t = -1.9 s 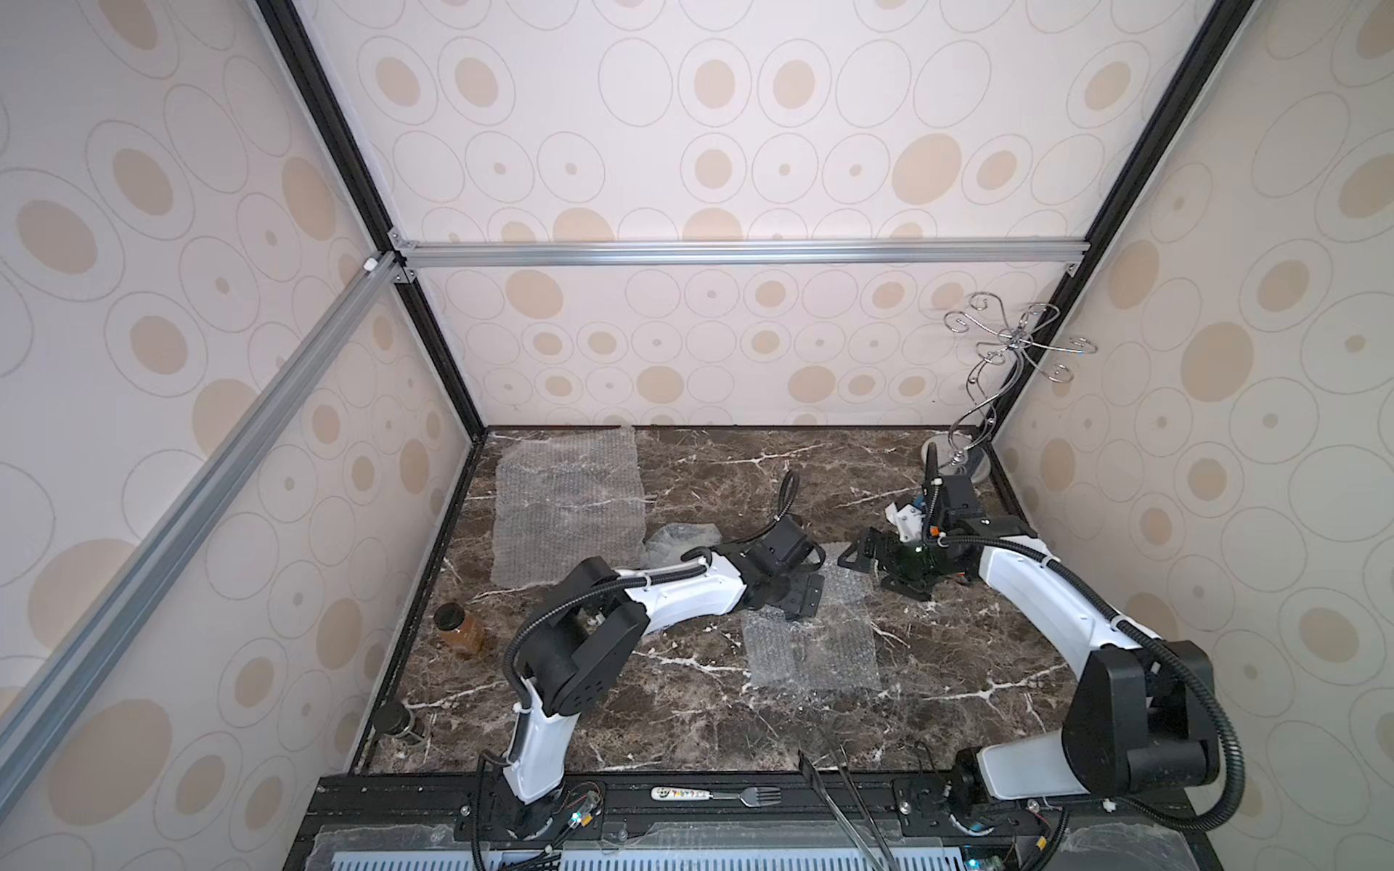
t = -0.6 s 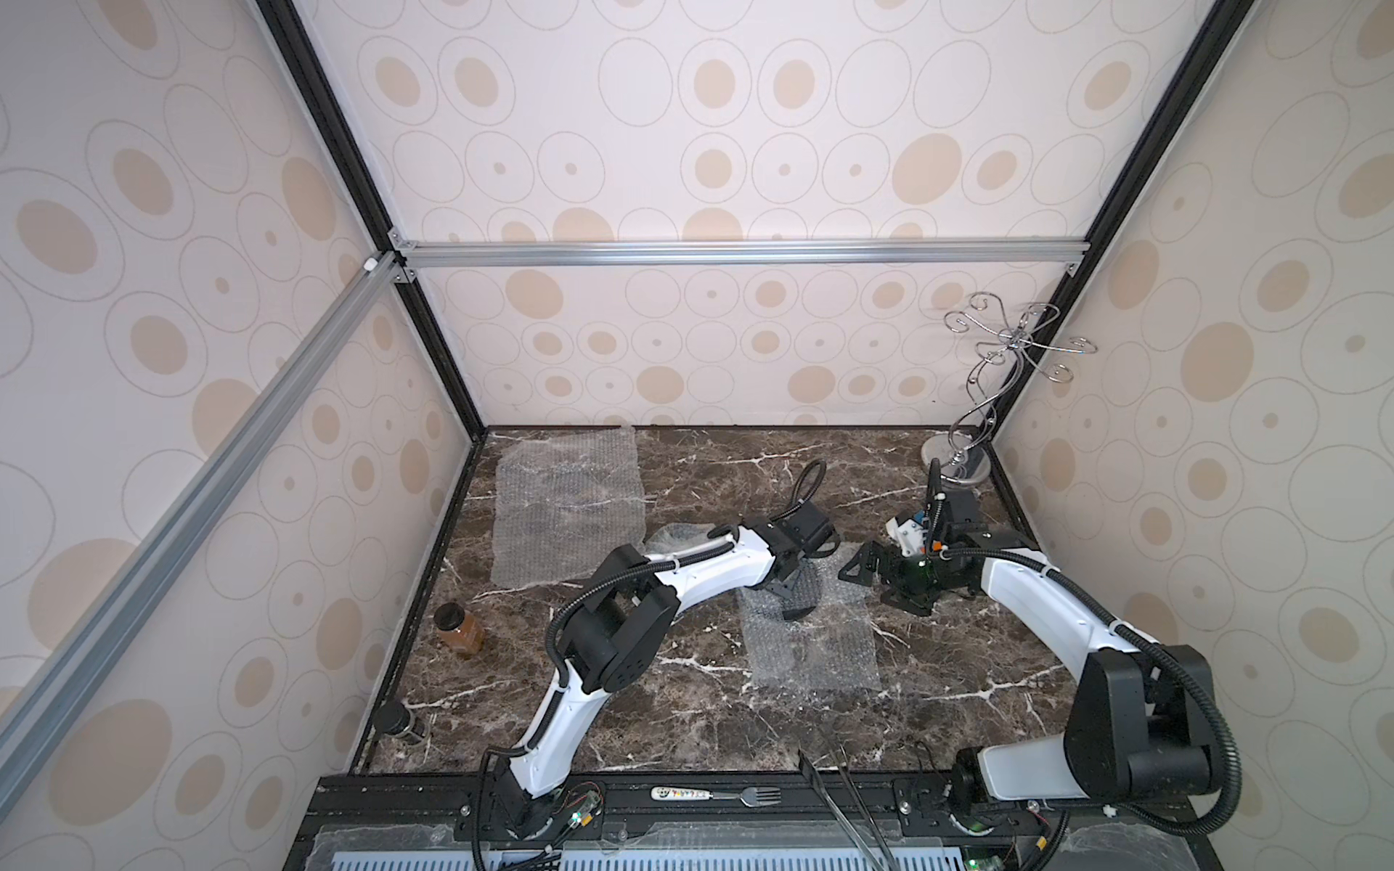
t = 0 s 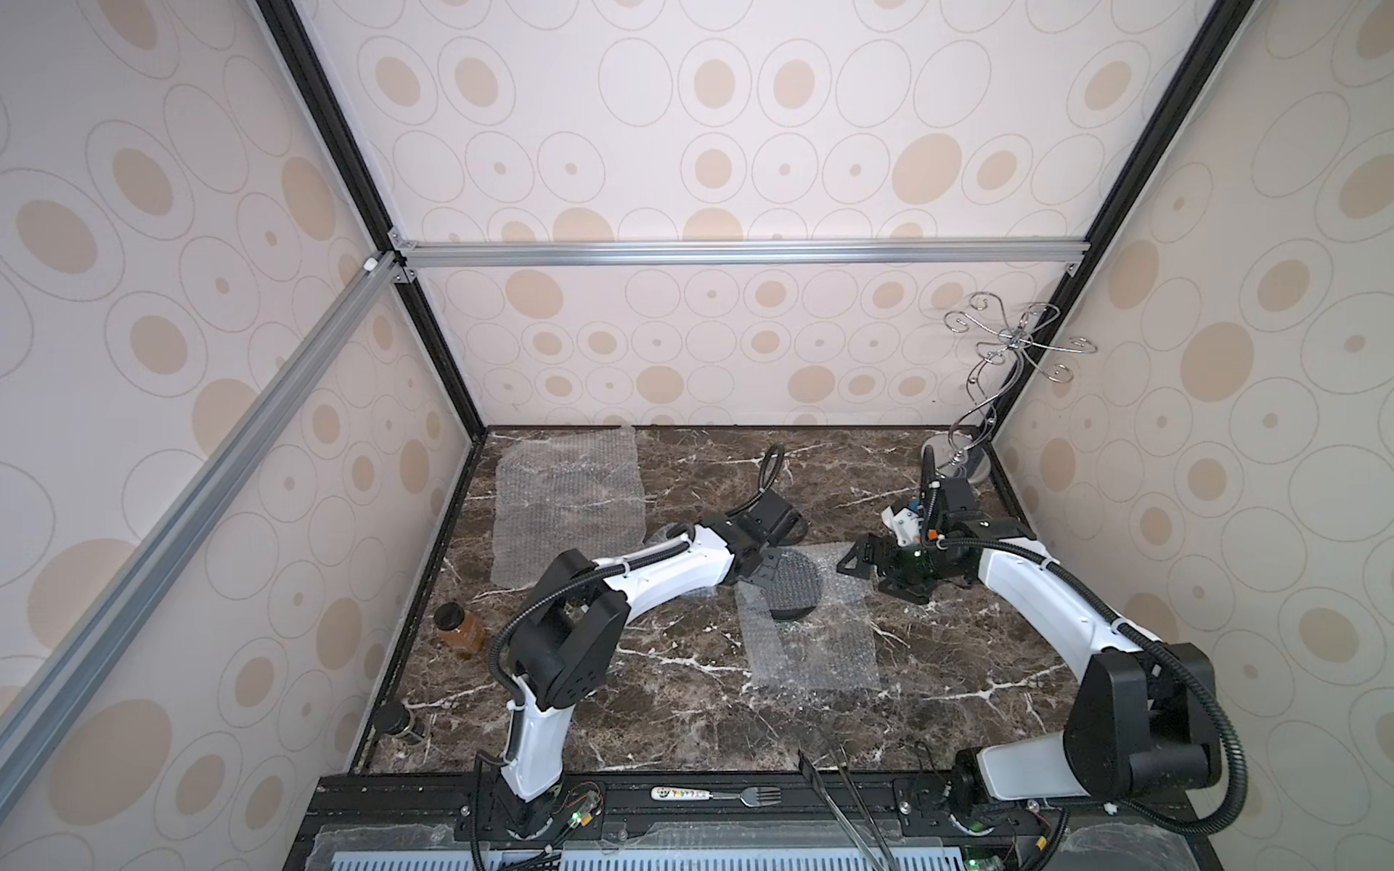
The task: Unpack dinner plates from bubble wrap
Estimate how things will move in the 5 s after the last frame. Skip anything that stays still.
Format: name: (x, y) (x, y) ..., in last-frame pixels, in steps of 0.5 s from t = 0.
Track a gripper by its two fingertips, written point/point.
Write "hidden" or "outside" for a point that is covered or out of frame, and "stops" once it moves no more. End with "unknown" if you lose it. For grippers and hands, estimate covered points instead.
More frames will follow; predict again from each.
robot's left gripper: (744, 559)/(750, 561) (724, 570)/(733, 572) (709, 562)/(733, 565) (688, 566)/(717, 567) (667, 563)/(719, 561) (666, 569)/(716, 564) (667, 571)/(716, 565) (667, 569)/(715, 562) (659, 564)/(708, 556) (653, 564)/(701, 553) (649, 561)/(697, 547)
robot's right gripper: (837, 568)/(876, 585) (803, 570)/(842, 583) (770, 567)/(809, 576) (737, 561)/(774, 566) (743, 554)/(780, 561) (764, 550)/(801, 559) (756, 561)/(792, 569) (728, 551)/(763, 558) (699, 554)/(733, 558) (688, 561)/(722, 566) (683, 562)/(716, 566)

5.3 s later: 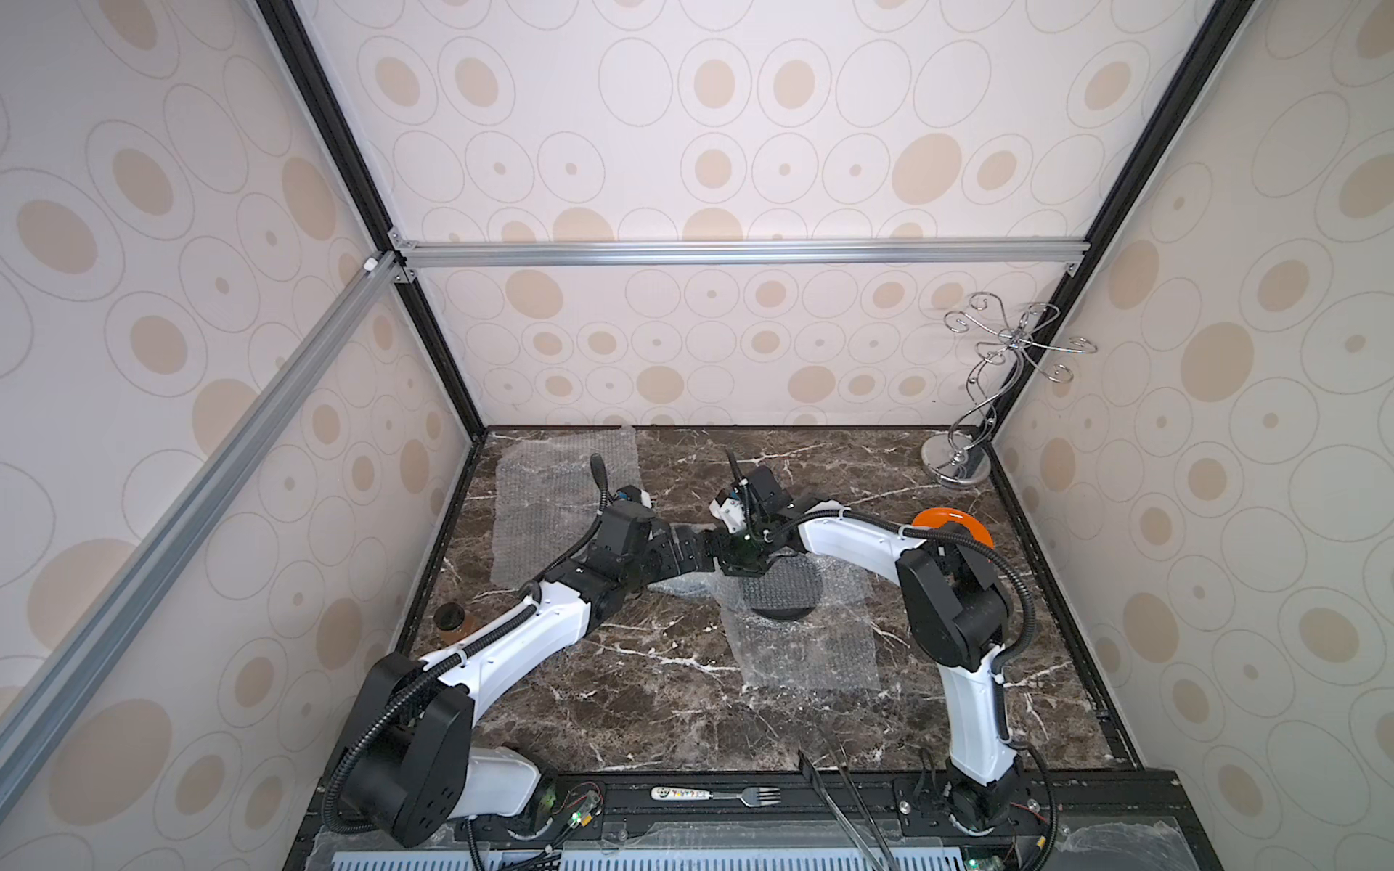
robot's left gripper: (651, 555)/(699, 540) (655, 550)/(703, 535) (664, 530)/(712, 518) (710, 512)/(763, 513) (747, 522)/(798, 530) (715, 553)/(763, 558) (708, 545)/(757, 547) (705, 550)/(753, 550) (704, 548)/(752, 547) stops
robot's right gripper: (683, 567)/(717, 571) (701, 552)/(734, 558) (756, 544)/(788, 556) (788, 550)/(819, 566) (803, 565)/(834, 582) (815, 603)/(843, 625) (809, 593)/(830, 611) (808, 588)/(828, 606) (806, 586)/(828, 605) (808, 581)/(815, 587) (806, 546)/(806, 546)

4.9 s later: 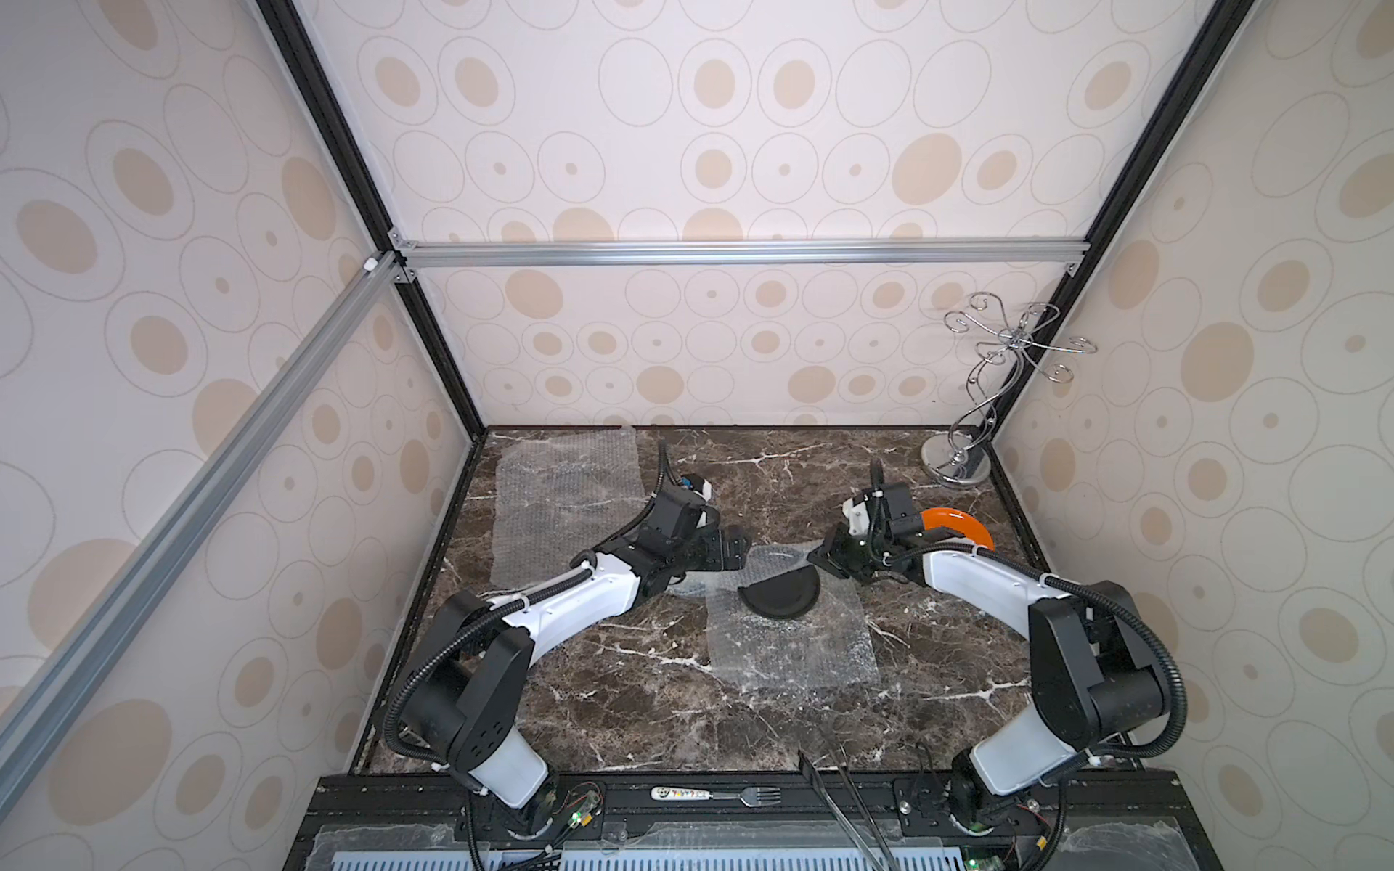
robot's left gripper: (699, 542)/(748, 541) (689, 547)/(739, 545) (689, 547)/(739, 545) (690, 549)/(739, 547) (688, 553)/(737, 552) (688, 550)/(737, 549) (689, 552)/(738, 550) (685, 553)/(735, 551) (684, 541)/(735, 542) (707, 544)/(755, 546) (735, 547)/(783, 552)
robot's right gripper: (808, 556)/(808, 556) (799, 532)/(799, 532) (800, 547)/(818, 558) (803, 572)/(823, 585) (807, 600)/(833, 619) (805, 585)/(826, 601) (811, 581)/(814, 584) (806, 540)/(806, 540) (801, 508)/(801, 508) stops

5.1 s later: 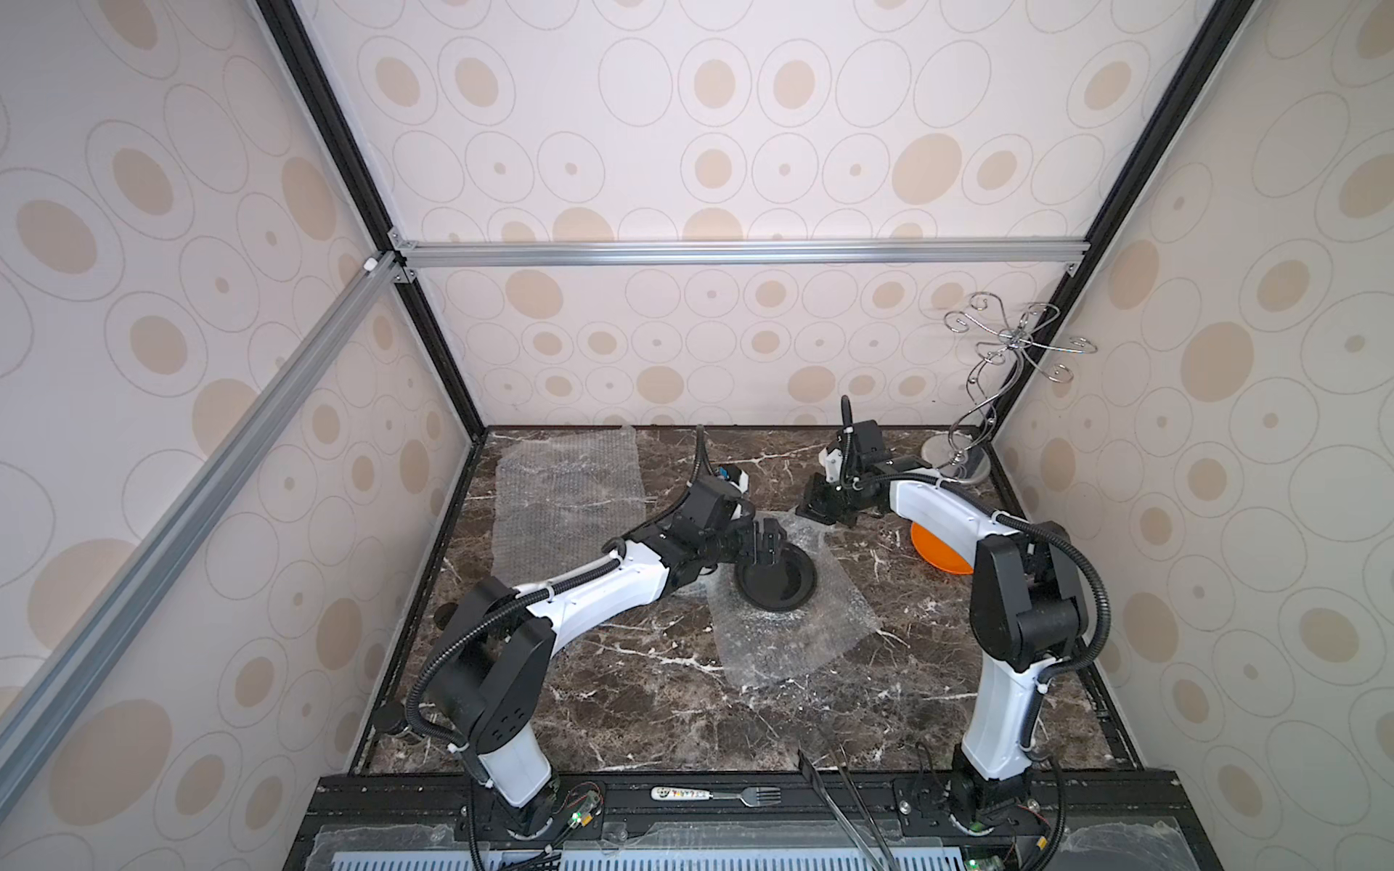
robot's left gripper: (735, 534)/(785, 537) (742, 535)/(788, 517) (735, 526)/(784, 542) (758, 545)/(798, 574) (761, 541)/(778, 555) (778, 537)/(779, 538) (779, 536)/(780, 537) (781, 537)/(783, 538) (777, 533)/(779, 534) (778, 504)/(780, 505) (775, 498)/(777, 499)
robot's right gripper: (798, 509)/(798, 509) (801, 524)/(801, 524) (798, 523)/(798, 523) (798, 521)/(798, 521) (799, 521)/(799, 521) (802, 523)/(816, 529) (822, 570)/(822, 570) (827, 565)/(827, 565) (832, 566)/(832, 566) (834, 574)/(835, 574) (835, 579)/(835, 579)

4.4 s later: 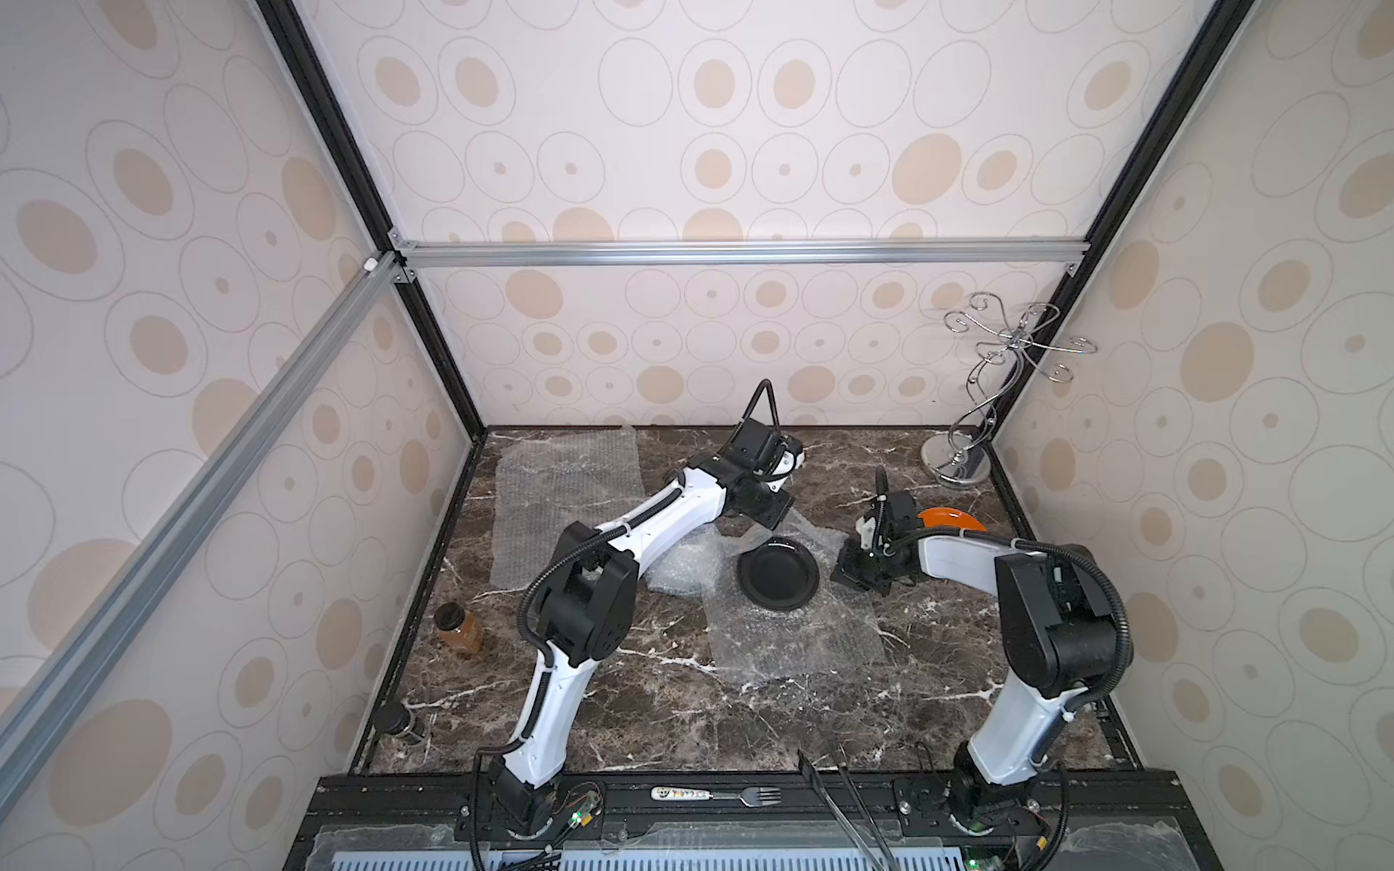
robot's left gripper: (778, 509)/(780, 510) (776, 500)/(777, 501) (768, 495)/(769, 495) (752, 471)/(786, 485) (737, 443)/(781, 461) (702, 506)/(749, 519) (700, 537)/(745, 544) (727, 543)/(769, 549) (738, 520)/(779, 526) (735, 523)/(776, 528) (728, 541)/(768, 546)
robot's right gripper: (835, 574)/(835, 574) (834, 575)/(834, 575) (837, 589)/(837, 589) (845, 599)/(848, 601) (836, 547)/(846, 553) (794, 505)/(804, 510) (786, 480)/(798, 486) (800, 482)/(816, 491) (802, 498)/(840, 515) (811, 582)/(826, 590) (811, 577)/(826, 586)

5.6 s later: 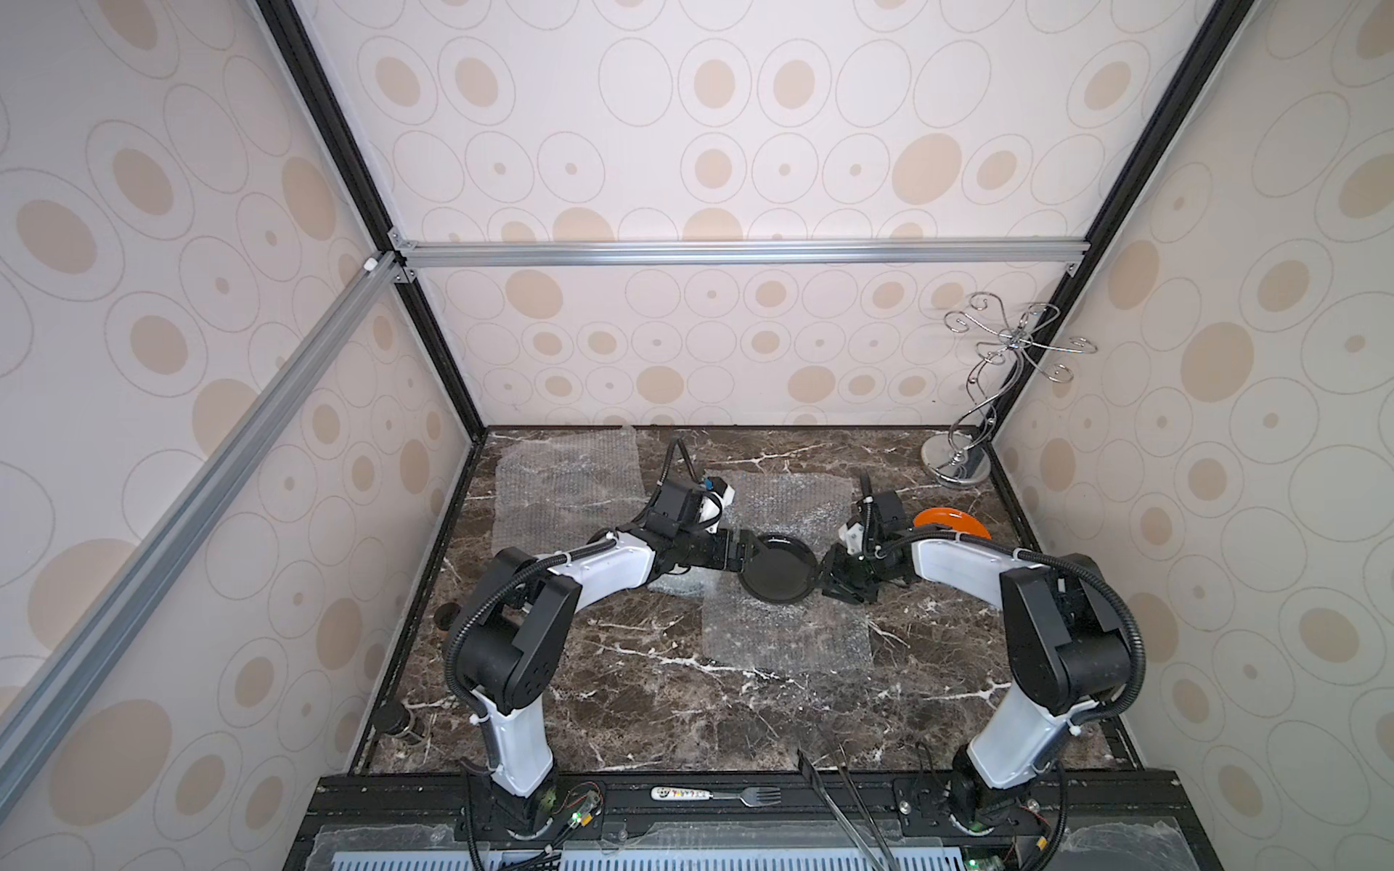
robot's left gripper: (723, 548)/(764, 552) (723, 548)/(764, 552) (723, 547)/(764, 551) (721, 554)/(762, 557) (721, 554)/(762, 557) (721, 556)/(761, 558) (728, 559)/(767, 559) (736, 560)/(774, 561) (742, 562)/(780, 562) stops

